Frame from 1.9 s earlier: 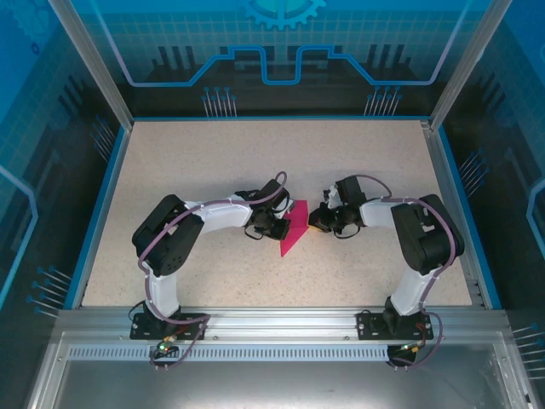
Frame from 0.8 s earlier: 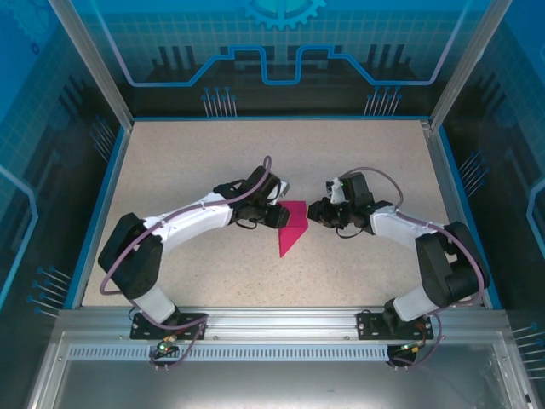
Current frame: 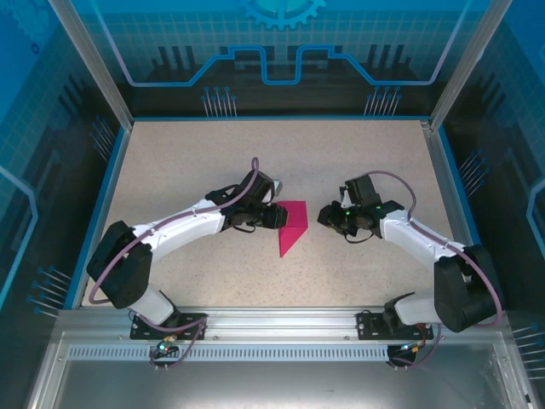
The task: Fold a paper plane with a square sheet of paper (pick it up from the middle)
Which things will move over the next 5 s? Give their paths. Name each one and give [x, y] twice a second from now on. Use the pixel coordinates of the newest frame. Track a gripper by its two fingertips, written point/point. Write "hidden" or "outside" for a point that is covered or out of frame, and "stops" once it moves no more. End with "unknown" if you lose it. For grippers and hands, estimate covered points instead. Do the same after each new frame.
robot's left gripper: [274, 217]/[284, 219] [274, 218]/[283, 219] [280, 217]/[286, 218] [291, 227]/[295, 227] [284, 231]/[286, 230] [281, 233]/[283, 233] [280, 232]/[284, 232] [284, 233]/[297, 235] [283, 243]/[296, 246] [282, 242]/[293, 243] [283, 242]/[289, 243]
robot's right gripper: [320, 220]/[326, 224] [322, 221]/[329, 225] [318, 212]/[329, 217] [308, 228]/[319, 234] [302, 227]/[313, 234] [296, 227]/[305, 232] [294, 226]/[300, 230] [294, 227]/[296, 228] stops

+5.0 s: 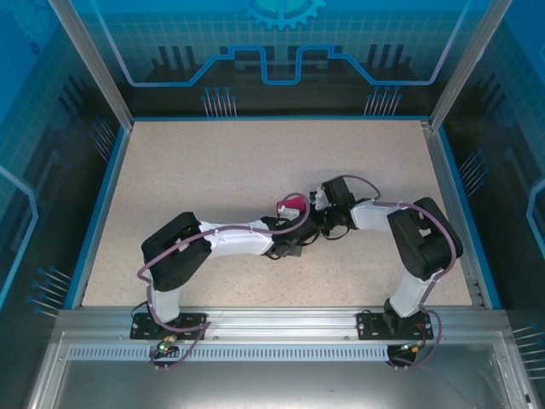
robot's left gripper: [283, 242]/[289, 243] [284, 242]/[285, 242] [281, 244]/[282, 244] [275, 245]/[276, 245] [273, 242]/[274, 242] [272, 241]/[273, 241] [270, 242]/[272, 242] [268, 242]/[274, 240] [269, 244]/[276, 243] stops
robot's right gripper: [293, 227]/[295, 228] [293, 227]/[296, 229] [307, 208]/[315, 212] [303, 221]/[306, 222] [286, 228]/[288, 229] [278, 223]/[280, 224] [275, 222]/[276, 223] stops

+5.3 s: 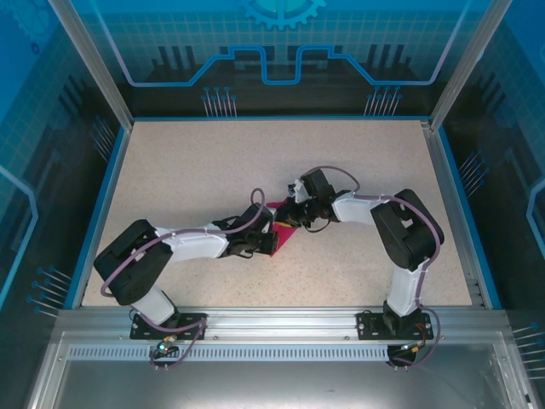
robot's left gripper: [273, 243]/[274, 243] [270, 239]/[271, 239] [270, 241]/[271, 241] [269, 241]/[269, 241] [268, 241]/[268, 241] [267, 241]/[267, 241] [267, 241]/[267, 241] [266, 242]/[268, 240] [264, 242]/[265, 242] [263, 246]/[265, 245] [262, 247]/[264, 246]

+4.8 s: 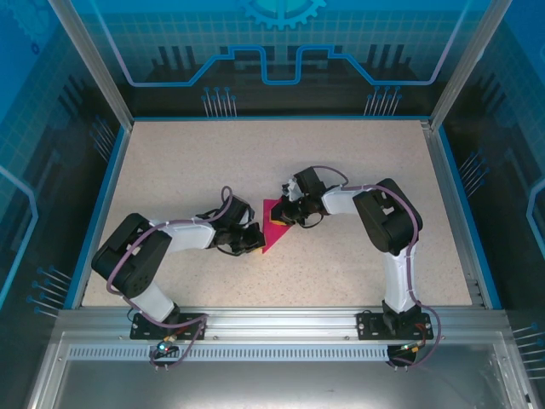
robot's left gripper: [263, 246]/[263, 246] [256, 254]/[259, 253] [270, 232]/[273, 230] [268, 243]/[270, 241] [263, 247]/[266, 246] [259, 255]/[261, 255] [267, 239]/[270, 238] [266, 247]/[270, 245] [263, 252]/[268, 250] [262, 243]/[266, 241] [270, 235]/[272, 234]

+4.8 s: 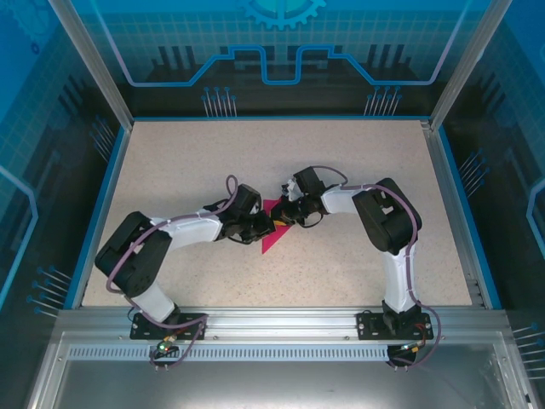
robot's right gripper: [270, 221]/[271, 221] [270, 221]/[271, 221] [268, 219]/[268, 219] [271, 219]/[271, 219] [280, 208]/[280, 208] [287, 200]/[287, 200] [292, 188]/[292, 188] [270, 223]/[270, 223] [272, 225]/[272, 225] [286, 208]/[286, 208] [290, 197]/[290, 197]

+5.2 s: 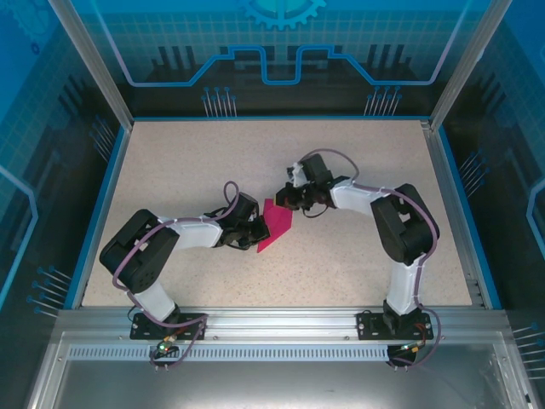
robot's left gripper: [267, 237]/[267, 236] [267, 237]/[267, 237] [262, 245]/[263, 244] [262, 244]/[262, 244] [262, 244]/[262, 244] [263, 244]/[263, 244] [263, 244]/[263, 244] [263, 244]/[263, 244] [263, 244]/[263, 244] [263, 244]/[263, 244] [259, 249]/[260, 249]
robot's right gripper: [276, 203]/[276, 203] [273, 221]/[273, 221] [273, 221]/[273, 221] [265, 223]/[265, 223] [267, 231]/[267, 231] [279, 211]/[279, 211] [285, 203]/[285, 203] [293, 193]/[293, 193] [272, 215]/[272, 215] [272, 221]/[272, 221] [272, 221]/[272, 221]

